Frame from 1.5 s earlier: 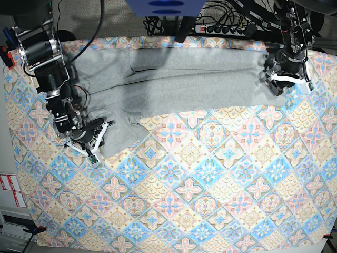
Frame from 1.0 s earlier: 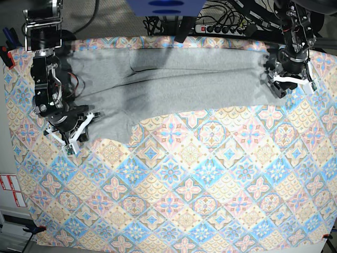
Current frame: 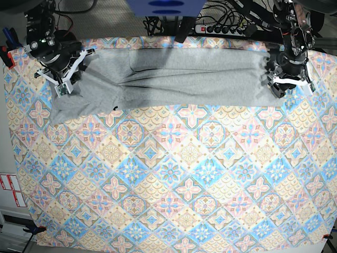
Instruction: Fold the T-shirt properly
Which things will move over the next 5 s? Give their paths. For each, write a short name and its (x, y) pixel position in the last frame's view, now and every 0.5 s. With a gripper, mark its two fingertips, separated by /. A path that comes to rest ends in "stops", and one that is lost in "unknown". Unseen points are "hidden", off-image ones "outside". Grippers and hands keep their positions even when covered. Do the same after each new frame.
grey T-shirt with black lettering: (160, 80) (160, 80) (160, 80) (161, 80) (161, 80) (161, 80) (161, 80) (161, 80) (165, 81) (178, 84) (164, 83)
robot's left gripper: (284, 89)/(274, 96) (285, 92)/(274, 98) (295, 88)/(284, 94) (293, 85)/(281, 89) (281, 83)/(269, 85) (290, 85)/(278, 88) (283, 81)/(271, 84) (275, 81)/(263, 82) (272, 85)/(271, 86) (295, 97)/(294, 97) (238, 95)/(236, 95)
robot's right gripper: (77, 72)/(77, 72) (70, 72)/(61, 75) (110, 82)/(100, 85) (118, 89)/(108, 93) (117, 89)/(108, 93) (117, 89)/(107, 93) (117, 89)/(108, 93) (117, 89)/(107, 93) (117, 88)/(108, 93) (117, 88)/(107, 92) (107, 92)/(97, 95)

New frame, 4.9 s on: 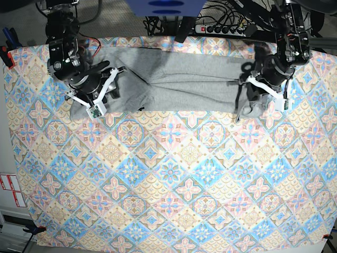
grey T-shirt with black lettering: (164, 83) (162, 83) (159, 82) stops
robot's left gripper: (246, 96)/(245, 96) (215, 91)/(213, 91) (200, 87)/(197, 86) (217, 97)/(210, 96) (248, 100)/(241, 100) stops
robot's right gripper: (113, 90)/(103, 94) (90, 97)/(80, 100) (88, 97)/(78, 100) (84, 98)/(74, 101) (87, 87)/(75, 88) (92, 85)/(81, 84) (91, 78)/(80, 76) (84, 80)/(73, 78) (83, 80)/(67, 78) (92, 80)/(76, 79) (100, 79)/(84, 80)

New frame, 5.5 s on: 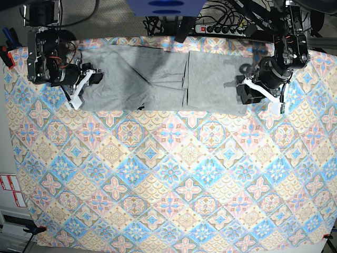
grey T-shirt with black lettering: (161, 81) (148, 91) (165, 90) (181, 87) (185, 87) (186, 86) stops
robot's left gripper: (247, 99)/(240, 99) (249, 103)/(242, 103) (256, 104)/(249, 105) (269, 96)/(262, 97) (269, 94)/(262, 96) (268, 92)/(261, 93) (265, 91)/(259, 92) (265, 92)/(259, 93) (265, 90)/(258, 91) stops
robot's right gripper: (101, 75)/(99, 76) (79, 104)/(77, 103) (119, 93)/(117, 94) (161, 87)/(159, 88) (182, 85)/(180, 88) (191, 85)/(191, 88) (207, 80)/(205, 87) (187, 111)/(183, 122) (183, 76)/(183, 78) (207, 91)/(207, 93) (176, 113)/(175, 116)

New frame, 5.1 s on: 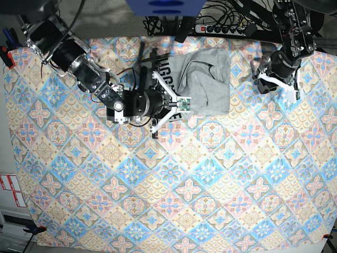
grey T-shirt with black lettering: (189, 85) (189, 85) (189, 86) (190, 85) (193, 87) (194, 85) (193, 85) (189, 93) (187, 110) (187, 115) (187, 115)
robot's left gripper: (264, 89)/(257, 91) (262, 91)/(255, 92) (262, 91)/(255, 92) (262, 90)/(256, 92) (258, 93)/(251, 94) (235, 79)/(228, 78) (209, 69)/(204, 67) (210, 84)/(205, 81) (209, 124)/(204, 122) (224, 142)/(218, 141) (284, 117)/(278, 119)
robot's right gripper: (170, 100)/(170, 102) (172, 80)/(172, 82) (196, 85)/(196, 88) (223, 94)/(223, 96) (209, 117)/(208, 119) (188, 137)/(187, 139) (163, 121)/(162, 123) (137, 105)/(136, 107) (133, 88)/(133, 90) (146, 94)/(144, 96) (199, 98)/(198, 101)

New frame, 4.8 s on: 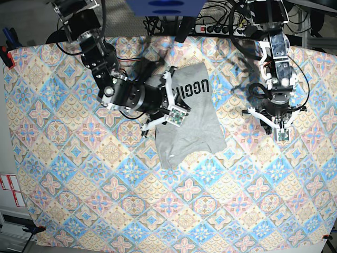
grey T-shirt with black lettering: (187, 115) (187, 115) (162, 123) (134, 131) (100, 137) stops
robot's left gripper: (271, 130)/(265, 130) (281, 107)/(275, 108) (278, 106)/(272, 107) (278, 107)/(273, 109) (277, 101)/(271, 102) (280, 69)/(274, 70) (267, 27)/(266, 27) outside outside outside (228, 10)/(228, 10)
robot's right gripper: (183, 105)/(181, 107) (217, 94)/(216, 96) (194, 101)/(193, 102) (142, 119)/(141, 120) (115, 129)/(114, 130) (83, 90)/(81, 91) (66, 36)/(66, 36) outside outside outside (128, 11)/(128, 11)

